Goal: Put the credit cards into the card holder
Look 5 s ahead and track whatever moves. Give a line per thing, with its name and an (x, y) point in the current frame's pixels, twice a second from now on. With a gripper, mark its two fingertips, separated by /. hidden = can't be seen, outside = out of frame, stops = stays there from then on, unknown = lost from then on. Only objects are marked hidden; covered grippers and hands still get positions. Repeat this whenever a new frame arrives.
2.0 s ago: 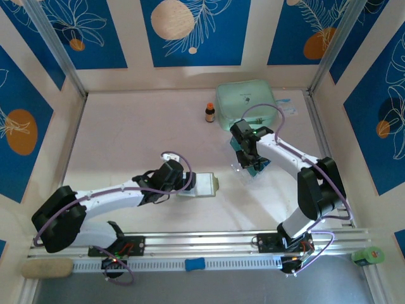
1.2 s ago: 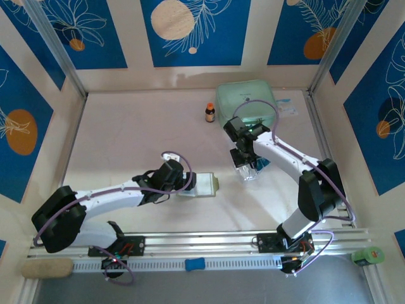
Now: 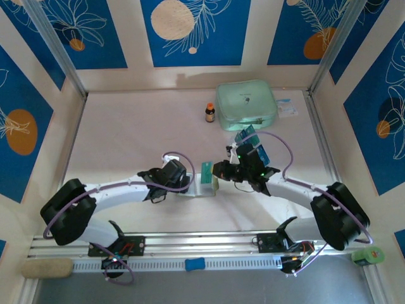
teal credit card: (206, 173) (200, 173) (199, 175) (199, 176) (197, 179) (197, 182) (196, 185) (191, 185) stops
robot's left gripper: (161, 177)/(183, 180) (158, 178)/(180, 182) (157, 181)/(179, 184) (157, 181)/(179, 185) (157, 181)/(179, 185) (157, 181)/(179, 185) (157, 181)/(179, 185) (157, 181)/(179, 184) (150, 177)/(173, 176) (147, 183)/(169, 183) (148, 184)/(170, 185)
robot's right gripper: (212, 170)/(212, 170) (206, 170)/(206, 170) (205, 172)/(205, 172) (204, 173)/(204, 173) (203, 176)/(203, 176) (204, 181)/(204, 181) (202, 182)/(202, 182) (193, 180)/(197, 182) (198, 177)/(201, 178) (197, 180)/(197, 180) (190, 183)/(190, 183)

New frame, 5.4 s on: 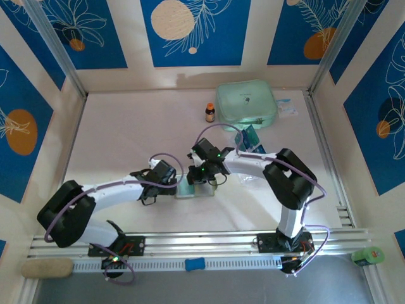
robot's left gripper: (148, 184)/(170, 185) (146, 183)/(168, 184) (146, 185)/(168, 185) (147, 185)/(169, 186) (146, 184)/(169, 185) (144, 180)/(167, 179) (143, 185)/(166, 185) (145, 184)/(167, 184) (145, 181)/(167, 180) (153, 176)/(176, 175) (169, 181)/(190, 180)
robot's right gripper: (190, 182)/(191, 182) (193, 181)/(194, 181) (194, 184)/(194, 184) (191, 184)/(191, 184) (191, 184)/(191, 184) (193, 179)/(194, 179) (192, 179)/(192, 179) (189, 179)/(189, 179) (195, 170)/(195, 170) (205, 171)/(206, 172) (204, 174)/(204, 174)

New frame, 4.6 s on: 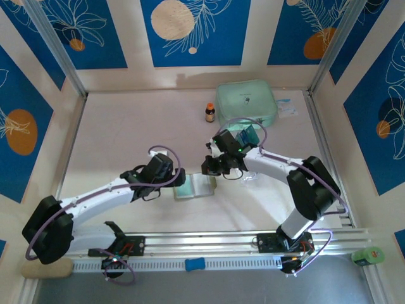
robot's left gripper: (158, 176)/(180, 174) (170, 182)/(191, 182) (172, 182)/(194, 182) (173, 182)/(194, 182) (175, 184)/(191, 184) (174, 184)/(191, 184) (174, 183)/(192, 184) (174, 183)/(192, 184) (171, 179)/(191, 179) (157, 176)/(179, 175) (155, 179)/(177, 177)
robot's right gripper: (204, 172)/(204, 172) (204, 173)/(204, 173) (204, 175)/(204, 175) (200, 177)/(200, 177) (200, 176)/(200, 176) (200, 174)/(205, 175) (197, 175)/(202, 177) (195, 173)/(199, 175) (192, 171)/(196, 173) (180, 177)/(186, 179) (178, 180)/(184, 182)

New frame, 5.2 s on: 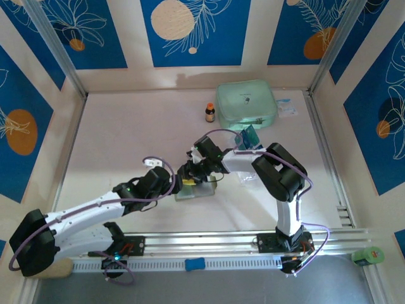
teal credit card: (241, 144) hidden hidden (241, 144) (241, 144) (240, 143) (236, 139) (220, 149) (203, 169) (196, 176) (195, 179)
robot's left gripper: (155, 180)/(177, 178) (156, 183)/(178, 182) (160, 184)/(182, 184) (160, 183)/(182, 183) (160, 183)/(182, 183) (160, 183)/(182, 183) (161, 182)/(183, 182) (160, 182)/(182, 183) (158, 186)/(180, 187) (155, 188)/(177, 189) (154, 189)/(176, 190)
robot's right gripper: (178, 179)/(184, 181) (181, 172)/(187, 175) (211, 143)/(217, 145) (238, 136)/(244, 136) (240, 139)/(243, 138) (241, 139)/(242, 139) (240, 138)/(240, 138) (223, 138)/(224, 138) (204, 168)/(204, 168) (201, 172)/(201, 172) (199, 174)/(199, 174)

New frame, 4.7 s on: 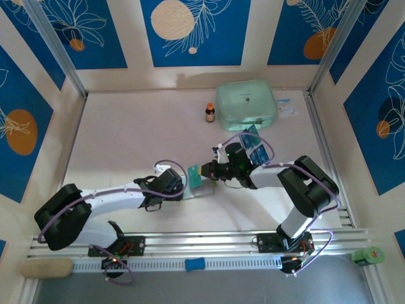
teal credit card: (194, 177) (195, 180) (194, 181) (194, 183) (194, 185) (193, 185) (190, 186) (189, 186) (189, 186) (188, 187) (184, 188)
robot's left gripper: (154, 189)/(177, 189) (153, 189)/(176, 190) (153, 189)/(175, 190) (153, 190)/(175, 190) (153, 190)/(175, 190) (153, 190)/(175, 191) (152, 190)/(175, 191) (152, 187)/(174, 186) (144, 189)/(167, 188) stops
robot's right gripper: (199, 172)/(199, 172) (199, 176)/(199, 176) (198, 176)/(198, 177) (198, 178)/(198, 178) (199, 181)/(199, 181) (198, 181)/(198, 181) (195, 182)/(195, 182) (196, 179)/(200, 179) (196, 178)/(196, 178) (193, 183)/(193, 183) (187, 185)/(187, 185)

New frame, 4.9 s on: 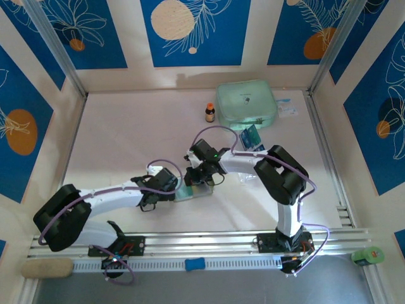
robot's left gripper: (145, 191)/(168, 190) (144, 191)/(167, 190) (145, 191)/(168, 190) (146, 191)/(168, 190) (143, 187)/(166, 185) (140, 184)/(163, 182) (146, 176)/(169, 174) (158, 172)/(180, 171) (163, 166)/(184, 164) (163, 166)/(185, 164) (163, 169)/(184, 167)
robot's right gripper: (187, 184)/(187, 184) (190, 182)/(190, 182) (192, 185)/(192, 185) (188, 186)/(188, 186) (190, 181)/(190, 181) (197, 174)/(197, 174) (210, 166)/(213, 166) (214, 172)/(222, 173) (212, 178)/(220, 178) (216, 179)/(216, 179) (211, 170)/(216, 170)

